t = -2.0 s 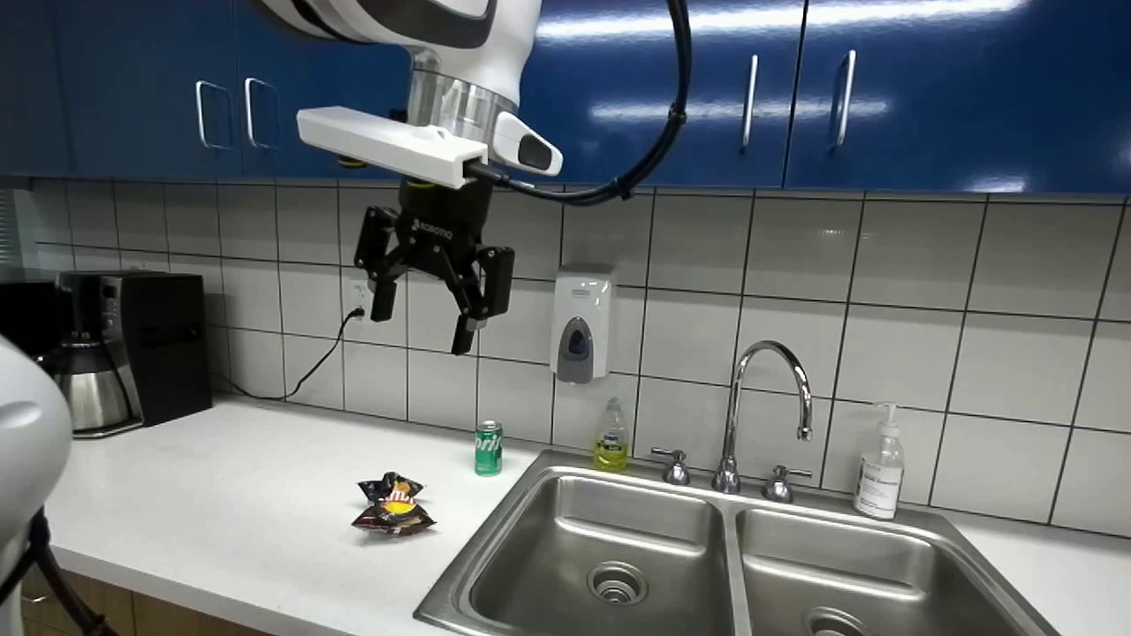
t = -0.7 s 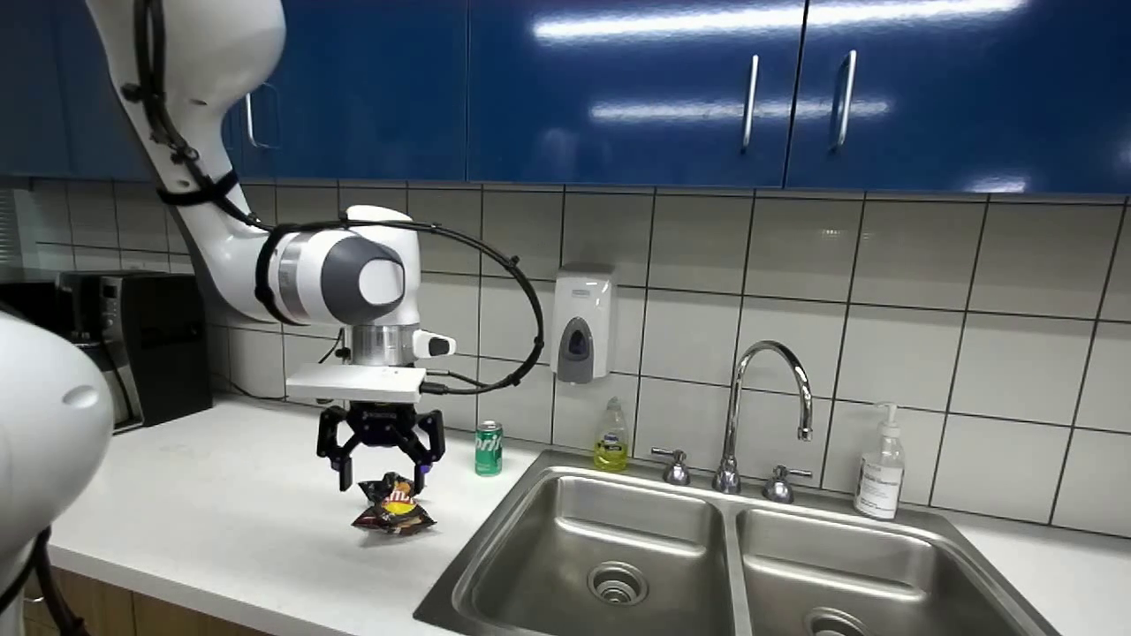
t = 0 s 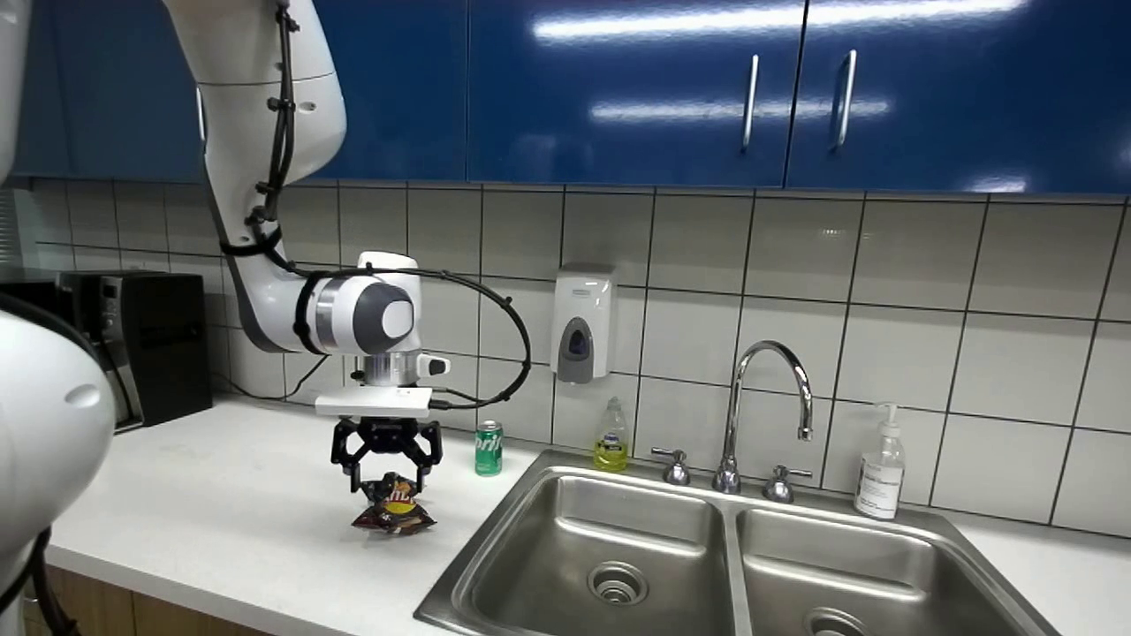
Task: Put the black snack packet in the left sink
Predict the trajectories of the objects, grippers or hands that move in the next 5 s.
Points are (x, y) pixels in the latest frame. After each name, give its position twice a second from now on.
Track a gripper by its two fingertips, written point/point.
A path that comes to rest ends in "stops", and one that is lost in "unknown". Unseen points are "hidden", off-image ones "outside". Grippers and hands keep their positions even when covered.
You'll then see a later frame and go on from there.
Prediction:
gripper: (419, 489)/(358, 491) (417, 486)/(360, 488) (421, 487)/(365, 488) (420, 488)/(364, 489) (423, 482)/(368, 486) (424, 485)/(368, 491) (422, 493)/(368, 500) (418, 487)/(365, 495) (422, 485)/(369, 492) (424, 482)/(372, 489) (414, 491)/(389, 494)

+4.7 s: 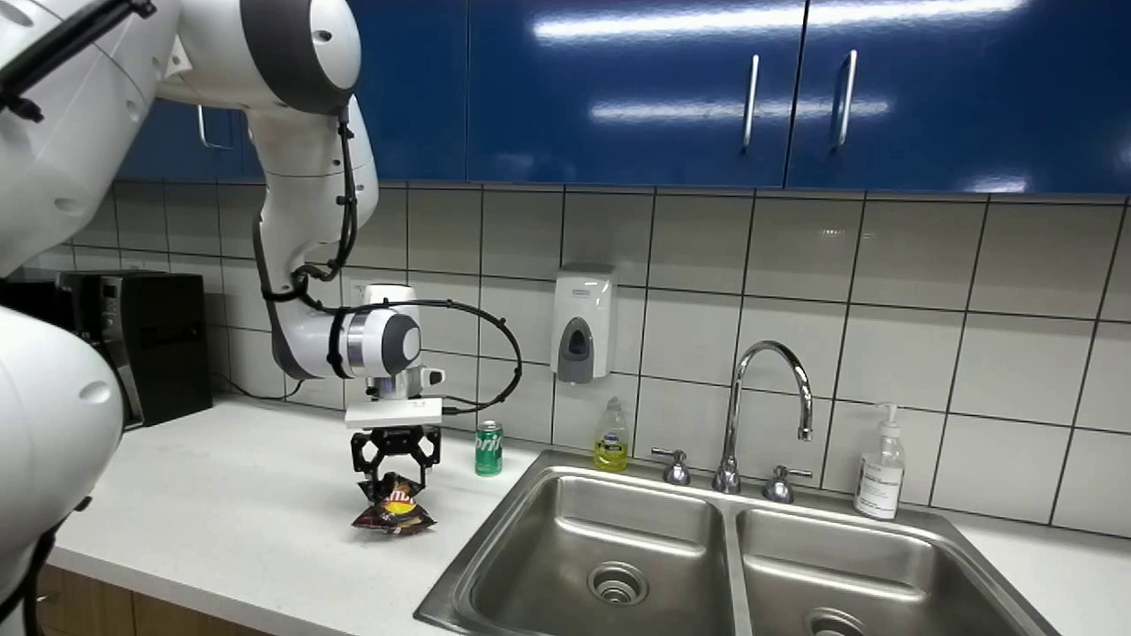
black snack packet: (392, 505) (394, 505) (401, 505) (407, 494) (423, 472) (464, 474) (505, 476) (550, 485) (594, 515) (610, 553) (606, 592)
gripper: (422, 485)/(377, 491) (408, 493)/(394, 495) (402, 494)/(401, 494) (408, 485)/(408, 485) (417, 457)/(416, 457) (444, 452)/(444, 452) (503, 455)/(503, 455) (557, 468)/(557, 468) (607, 496)/(606, 496) (619, 545)/(618, 544) (612, 584)/(612, 583)

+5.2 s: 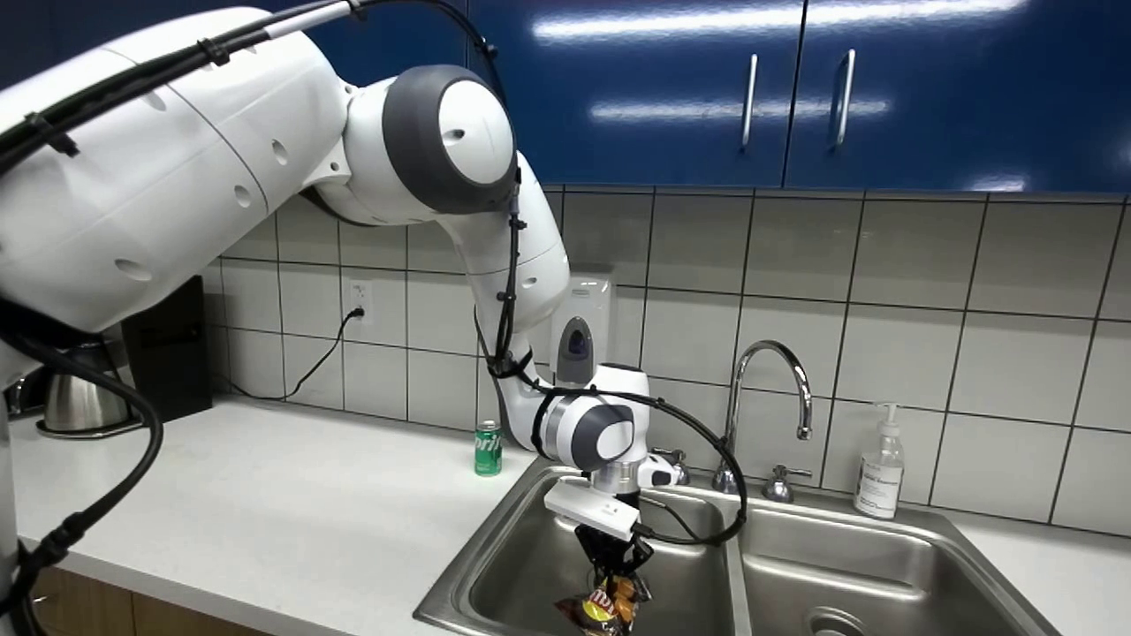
gripper: (611, 594)/(611, 594) (608, 613)/(608, 613) (616, 614)/(600, 607) (632, 563)/(589, 548) (617, 536)/(568, 519) (567, 530)/(514, 512) (505, 539)/(446, 523) stops

